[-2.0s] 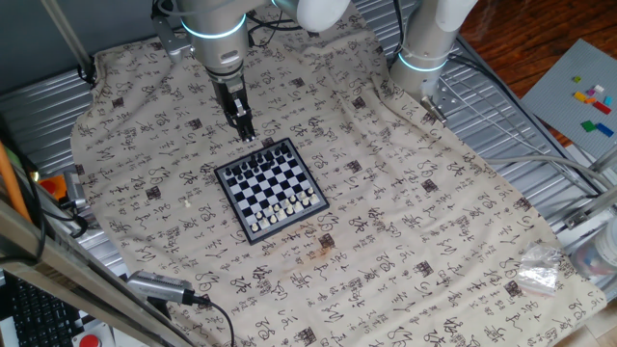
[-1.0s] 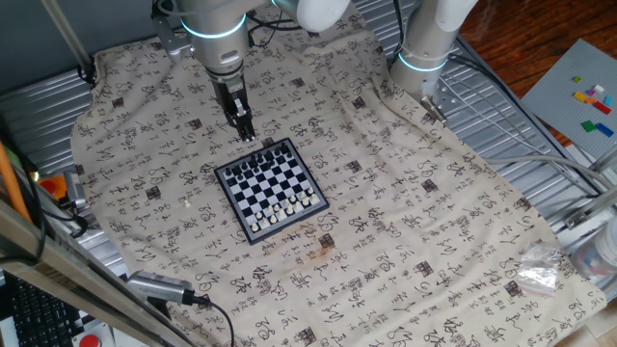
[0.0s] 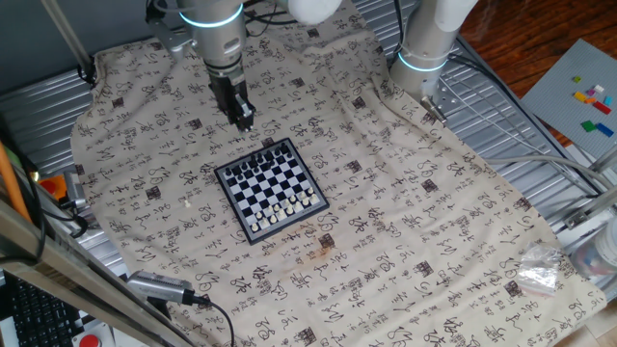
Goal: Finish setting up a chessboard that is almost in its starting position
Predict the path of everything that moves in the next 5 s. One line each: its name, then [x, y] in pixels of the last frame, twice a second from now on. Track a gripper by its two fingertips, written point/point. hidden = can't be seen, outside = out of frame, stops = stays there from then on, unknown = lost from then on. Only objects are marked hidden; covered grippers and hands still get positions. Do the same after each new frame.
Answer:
gripper: [246, 134]/[231, 119] [239, 128]/[238, 127] [238, 127]/[238, 127] [238, 127]/[238, 127] [240, 126]/[240, 126] [228, 136]/[228, 136] [203, 175]/[200, 170] [172, 198]/[168, 193] [174, 203]/[170, 198] [184, 199]/[180, 194] [185, 204]/[181, 199]

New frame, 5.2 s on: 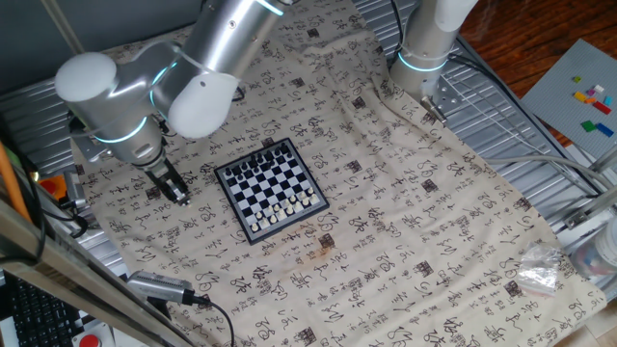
white chess pawn: [187, 203] [187, 203] [187, 203] [189, 201] [199, 204] [213, 211] [214, 212] [215, 213] [224, 216] [234, 220] [241, 221]
gripper: [187, 203]/[183, 198] [190, 202]/[186, 197] [189, 200]/[188, 199] [189, 198]/[188, 196] [203, 199]/[202, 198] [216, 207]/[215, 205] [215, 207]/[214, 206] [216, 206]/[215, 205] [218, 207]/[217, 206] [233, 211]/[232, 210] [242, 211]/[241, 210]

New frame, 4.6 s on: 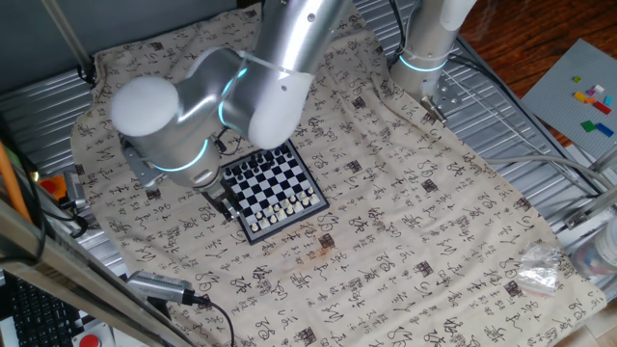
white chess pawn: [236, 221] [242, 221] [247, 222] stops
gripper: [235, 211]/[234, 210] [242, 212]/[241, 211] [245, 215]/[245, 213] [248, 216]/[247, 215] stops

